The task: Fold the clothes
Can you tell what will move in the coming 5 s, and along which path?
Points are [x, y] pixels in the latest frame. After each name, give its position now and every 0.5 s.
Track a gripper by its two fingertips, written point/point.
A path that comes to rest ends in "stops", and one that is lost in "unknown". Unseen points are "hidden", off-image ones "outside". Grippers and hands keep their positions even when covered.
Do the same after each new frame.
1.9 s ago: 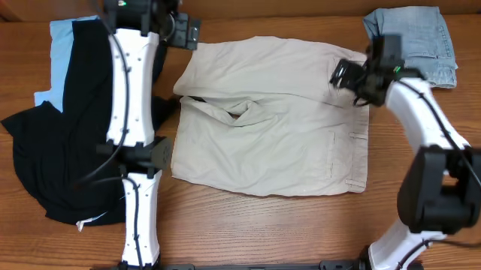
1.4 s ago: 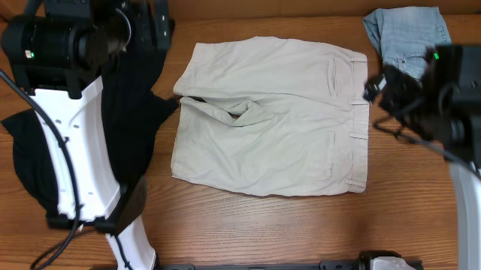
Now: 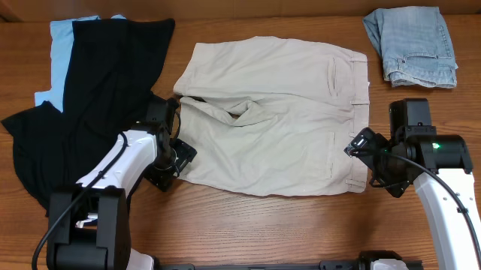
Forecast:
beige shorts: [274, 116] [274, 116] [274, 116] [274, 116] [275, 111] [280, 101] [281, 113] [276, 107] [275, 102] [276, 99] [281, 99]
robot's left gripper: [171, 185]/[190, 162] [176, 178]/[184, 168] [179, 174]/[181, 172] [179, 169]/[180, 168] [175, 167]/[176, 166] [163, 109]/[164, 108] [158, 113]/[159, 113] [172, 80]/[173, 80] [188, 51]/[189, 51] [191, 38]/[193, 38] [192, 39]/[195, 38]
robot's right gripper: [350, 151]/[381, 179] [349, 154]/[380, 182] [346, 179]/[365, 204] [343, 180]/[352, 196] [347, 182]/[347, 183] [373, 145]/[374, 146] [375, 177]/[376, 178] [371, 152]/[372, 153] [364, 126]/[365, 126] [370, 112]/[370, 113] [372, 111]/[373, 112]

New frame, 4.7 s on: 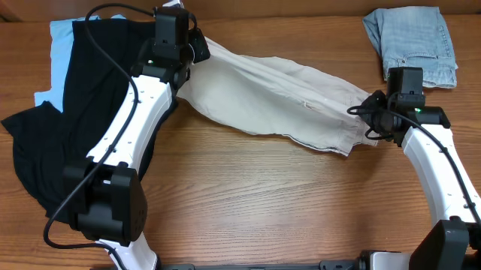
beige shorts: [276, 98] [284, 99] [289, 100] [289, 100] [289, 100] [289, 100] [289, 100] [289, 99] [289, 98] [292, 97] [293, 97]
robot's left gripper: [191, 40]/[193, 40] [195, 43]/[198, 42] [182, 35]/[215, 24] [194, 62]/[204, 61] [227, 84]/[227, 84] [236, 97]/[236, 97] [238, 113]/[238, 113] [248, 70]/[248, 70] [242, 66]/[242, 66] [222, 63]/[229, 63] [207, 69]/[226, 69]
robot's right gripper: [370, 113]/[371, 114] [373, 110]/[373, 110] [364, 71]/[390, 95] [339, 110]/[363, 125] [330, 127]/[333, 129] [326, 135]/[328, 136] [326, 134]/[328, 135] [326, 133]/[327, 133] [323, 99]/[326, 101] [341, 76]/[348, 81] [314, 97]/[337, 110]

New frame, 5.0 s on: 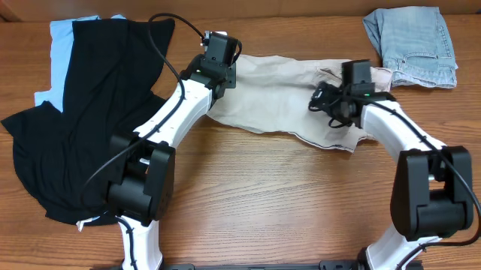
beige shorts: [293, 97] [294, 97] [298, 126] [302, 133] [301, 132] [300, 131] [295, 132] [282, 133] [265, 133] [254, 132] [248, 130]
robot's left gripper: [207, 69]/[226, 69] [192, 78]/[217, 78] [178, 79]/[210, 82] [199, 91]/[218, 94] [199, 96]/[220, 98] [198, 92]/[224, 94] [198, 104]/[219, 107] [165, 128]/[184, 124] [169, 106]/[190, 104] [176, 105]/[196, 106] [179, 115]/[198, 116]
robot's right gripper: [314, 97]/[337, 110] [301, 115]/[326, 127] [305, 157]/[331, 167] [288, 135]/[317, 143] [281, 102]/[313, 108] [297, 92]/[326, 102] [308, 80]/[339, 93] [333, 107]/[365, 124] [346, 131]/[375, 150] [328, 132]/[353, 150] [314, 138]/[315, 139]

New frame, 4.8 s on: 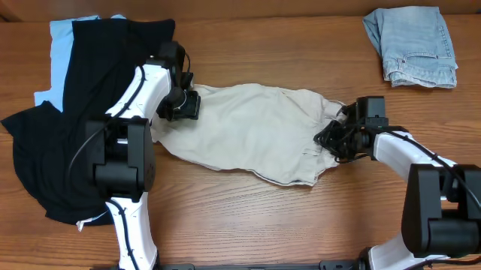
beige shorts: [249, 130] [264, 128] [303, 125] [310, 115] [306, 115] [296, 111] [272, 111] [262, 110] [260, 110] [282, 102] [309, 93]
robot's left gripper: [178, 116]/[197, 117] [180, 109]/[200, 109] [201, 92]/[204, 92] [216, 100]/[216, 100] [222, 112]/[222, 112] [222, 112]/[222, 112] [223, 112]/[223, 112] [223, 112]/[223, 112] [183, 106]/[200, 99] [170, 87]/[191, 79] [169, 87]/[191, 79]
robot's right gripper: [316, 139]/[322, 143] [329, 142]/[330, 143] [377, 120]/[378, 121] [383, 110]/[384, 111] [370, 107]/[371, 107] [350, 87]/[351, 87] [291, 84]/[292, 84] [229, 100]/[249, 101] [254, 107]/[281, 112] [264, 141]/[294, 143] [305, 106]/[337, 114]

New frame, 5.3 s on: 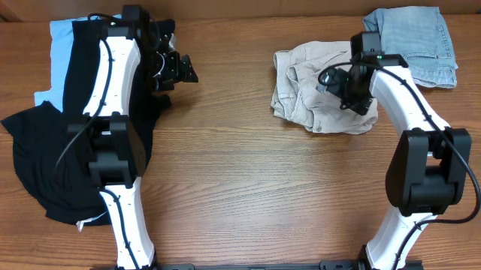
beige shorts: [325, 87] [325, 87] [325, 88] [335, 89] [343, 90] [343, 90] [343, 90] [343, 90] [342, 87] [341, 80] [338, 79]
robot's right gripper: [319, 89]/[347, 106] [283, 104]/[312, 118] [283, 116]/[314, 122] [322, 140]/[355, 140] [313, 114]/[342, 135] [322, 124]/[335, 156] [311, 120]/[325, 151] [329, 105]/[339, 139] [337, 115]/[343, 148] [325, 109]/[326, 120] [322, 115]/[322, 116]

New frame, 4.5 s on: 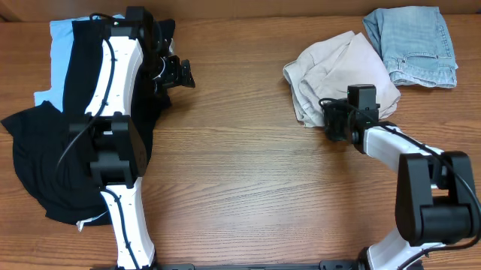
beige shorts: [341, 80] [338, 79] [314, 90] [335, 69] [376, 24] hidden [419, 26] [407, 41] [399, 59] [402, 62] [403, 63]
robot's left gripper: [168, 92]/[194, 85] [168, 92]/[194, 85] [168, 91]/[194, 85] [168, 90]/[194, 84] [168, 89]/[194, 83] [168, 85]/[194, 79] [170, 76]/[195, 70] [176, 73]/[202, 68] stops
robot's right gripper: [325, 109]/[326, 120] [322, 115]/[322, 116] [326, 110]/[327, 111] [349, 59]/[350, 59] [406, 6]/[408, 6] outside [431, 10]/[432, 11] [422, 36]/[422, 37] [392, 72]/[414, 93] [433, 85]/[448, 116] [426, 91]/[436, 120]

